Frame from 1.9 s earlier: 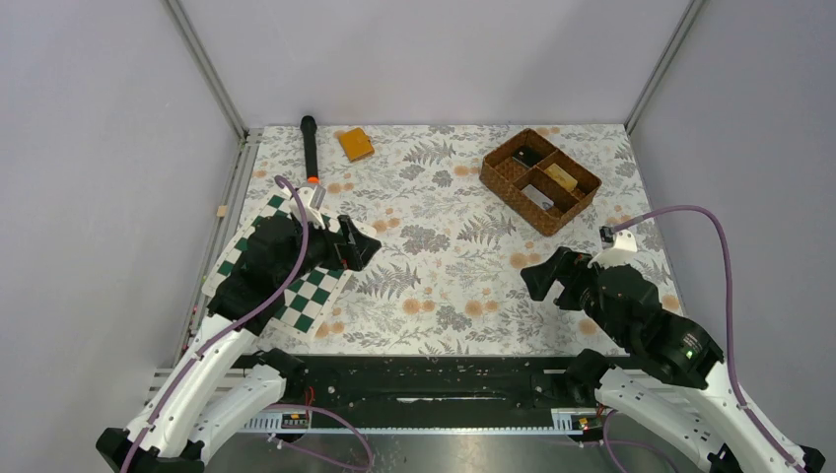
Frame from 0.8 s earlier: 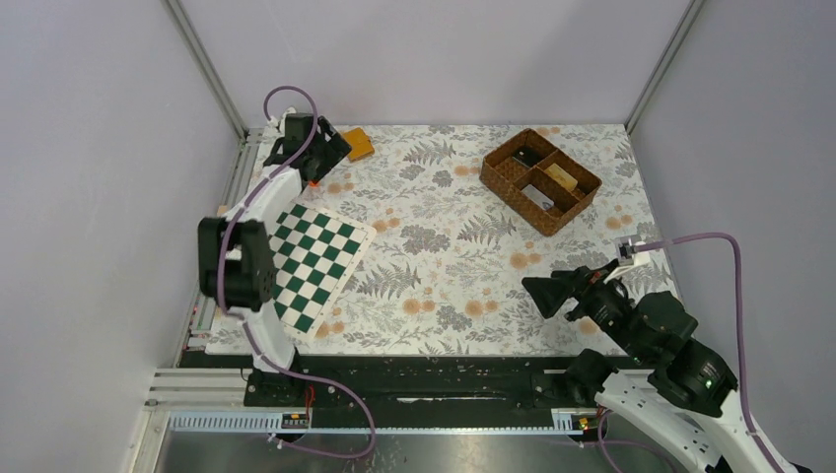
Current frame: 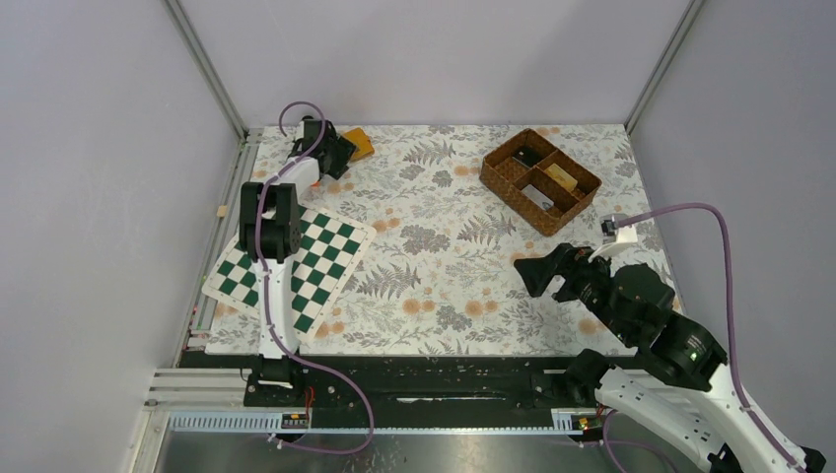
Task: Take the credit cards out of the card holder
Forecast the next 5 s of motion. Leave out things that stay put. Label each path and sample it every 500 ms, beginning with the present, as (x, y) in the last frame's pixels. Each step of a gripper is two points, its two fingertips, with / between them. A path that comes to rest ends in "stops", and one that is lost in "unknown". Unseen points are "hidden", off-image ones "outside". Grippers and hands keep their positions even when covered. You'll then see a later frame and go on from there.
orange card holder: (355, 144) (357, 141) (357, 140) (358, 139) (359, 139) (368, 147) (391, 172) (430, 246) (454, 291) stops
robot's left gripper: (346, 166)/(355, 150) (350, 159)/(353, 154) (357, 167)/(357, 167) (355, 142)/(355, 141) (346, 133)/(346, 131) (359, 143)/(359, 143) (383, 166)/(383, 166) (427, 237)/(427, 236) (411, 247)/(421, 242) (422, 290)/(431, 288) (434, 294)/(444, 293)
robot's right gripper: (515, 260)/(547, 257) (533, 256)/(563, 256) (541, 253)/(570, 257) (546, 256)/(574, 260) (550, 250)/(579, 255) (559, 246)/(587, 251) (576, 255)/(598, 261) (559, 271)/(584, 277) (502, 292)/(528, 297) (476, 306)/(497, 314) (473, 301)/(494, 311)

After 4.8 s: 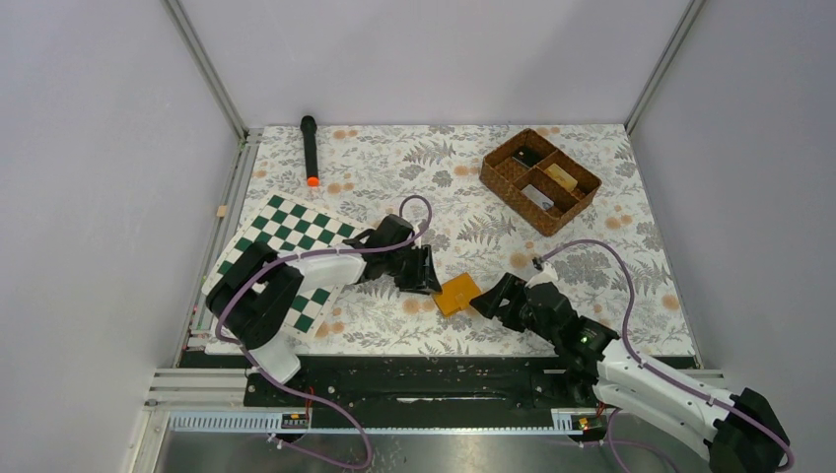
orange card holder: (456, 294) (457, 295) (458, 295) (460, 294) (465, 285) hidden hidden hidden (441, 318) stops
robot's left gripper: (431, 291)/(440, 290) (448, 313)/(457, 312) (439, 284)/(449, 284) (442, 298)/(449, 297) (445, 303)/(452, 302) (390, 249)/(420, 243) (333, 252)/(369, 247) (321, 254)/(357, 249) (373, 292)/(397, 289) (405, 320)/(424, 319) (419, 316)/(426, 316)
robot's right gripper: (472, 301)/(492, 310) (477, 298)/(497, 308) (474, 297)/(494, 306) (466, 296)/(485, 306) (474, 295)/(474, 295) (491, 269)/(491, 269) (453, 300)/(454, 299) (436, 324)/(447, 315) (446, 325)/(456, 321) (449, 314)/(464, 312) (446, 318)/(462, 316)

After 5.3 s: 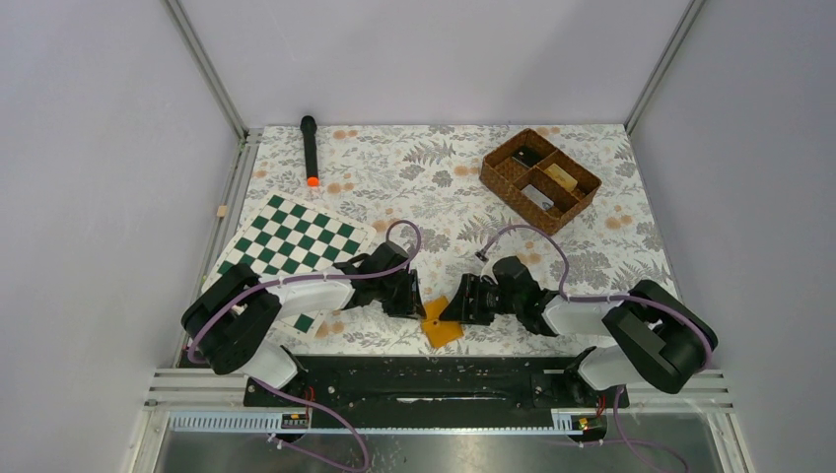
orange card holder: (440, 321) (440, 320) (449, 307) (454, 311) (458, 313) (460, 313) (461, 313) (462, 313) (462, 313) (462, 316) hidden
robot's left gripper: (419, 316)/(425, 315) (419, 316)/(427, 315) (437, 304)/(450, 304) (438, 310)/(450, 310) (443, 314)/(458, 316) (453, 313)/(456, 314) (449, 311)/(450, 311) (434, 306)/(434, 306) (427, 313)/(427, 313) (424, 320)/(425, 320) (424, 321)/(424, 321)
robot's right gripper: (440, 316)/(452, 319) (445, 313)/(445, 313) (456, 301)/(456, 301) (463, 308)/(463, 308) (466, 309)/(466, 309) (467, 309)/(467, 309) (469, 310)/(469, 310) (473, 306)/(489, 310) (462, 322)/(490, 321) (442, 318)/(477, 309) (447, 320)/(482, 309)

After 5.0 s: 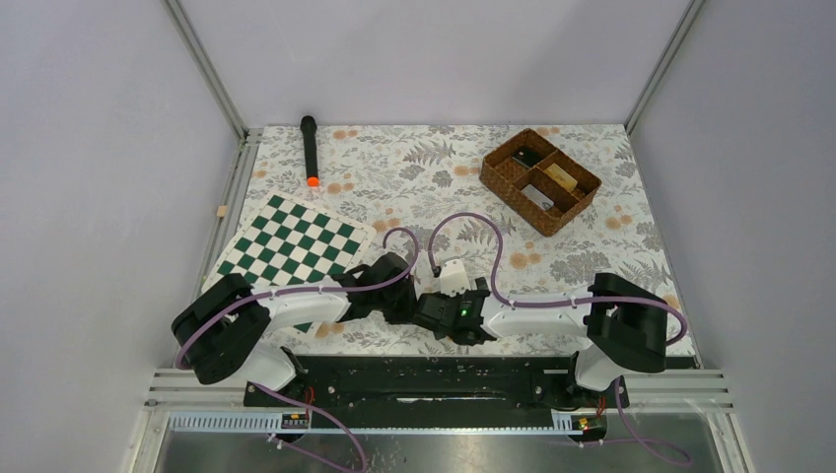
robot's left gripper: (424, 321)/(424, 321) (423, 321)/(423, 321) (417, 322)/(417, 322) (421, 309)/(443, 307) (438, 313)/(442, 313) (443, 317)/(443, 317) (443, 316)/(444, 316) (437, 319)/(437, 319) (431, 322)/(432, 322) (424, 321)/(424, 321) (423, 321)/(423, 321)
robot's right gripper: (447, 320)/(482, 309) (451, 318)/(483, 308) (471, 311)/(502, 304) (463, 310)/(497, 304) (461, 313)/(494, 307) (450, 319)/(486, 310) (452, 323)/(486, 312) (459, 314)/(489, 306) (474, 309)/(503, 305) (493, 315)/(515, 314) (481, 302)/(497, 301)

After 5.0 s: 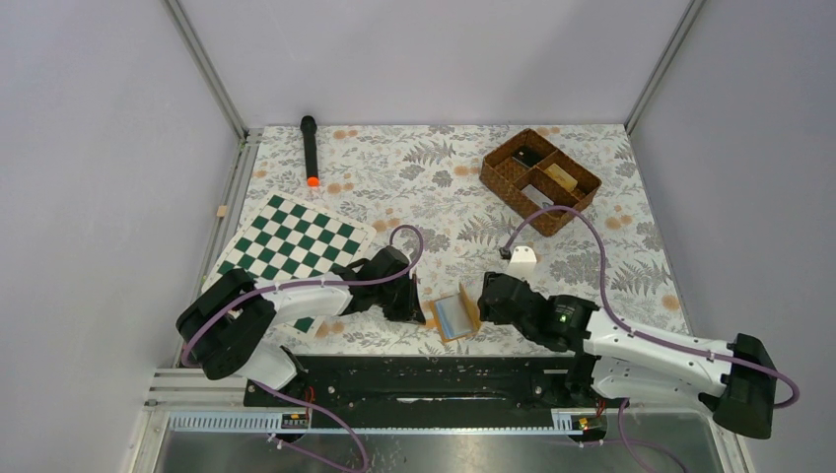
robot's left gripper: (423, 321)/(423, 321) (424, 320)/(424, 320) (423, 319)/(424, 319) (415, 315)/(415, 314) (414, 288)/(425, 287) (432, 304)/(434, 303) (431, 307)/(433, 307) stops
robot's right gripper: (480, 301)/(496, 301) (435, 318)/(443, 316) (452, 311)/(459, 310) (471, 314)/(477, 314) (465, 313)/(471, 313) (465, 313)/(471, 314) (466, 313)/(471, 314) (463, 315)/(470, 315) (443, 308)/(472, 307) (437, 313)/(469, 307) (435, 313)/(468, 307)

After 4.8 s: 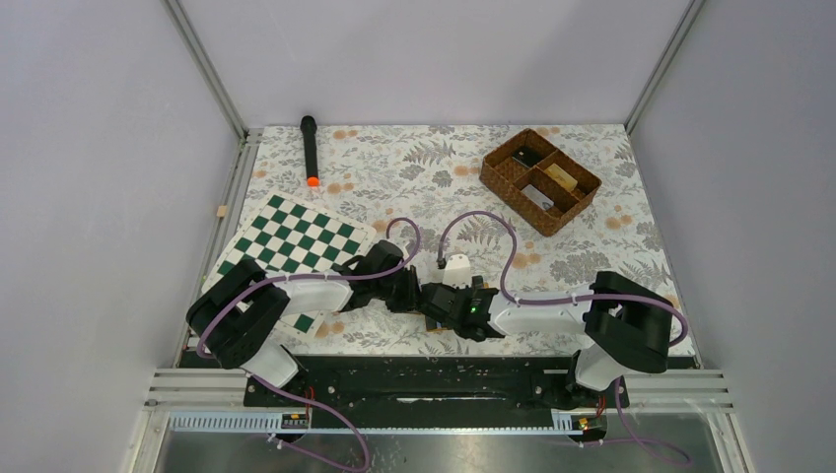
robot's right gripper: (435, 313)/(468, 307) (435, 313)/(467, 307) (447, 313)/(469, 309) (457, 310)/(482, 307) (445, 311)/(479, 305) (436, 311)/(472, 304) (435, 311)/(470, 305) (441, 310)/(465, 306) (452, 309)/(470, 307) (466, 308)/(486, 306) (470, 309)/(491, 306)

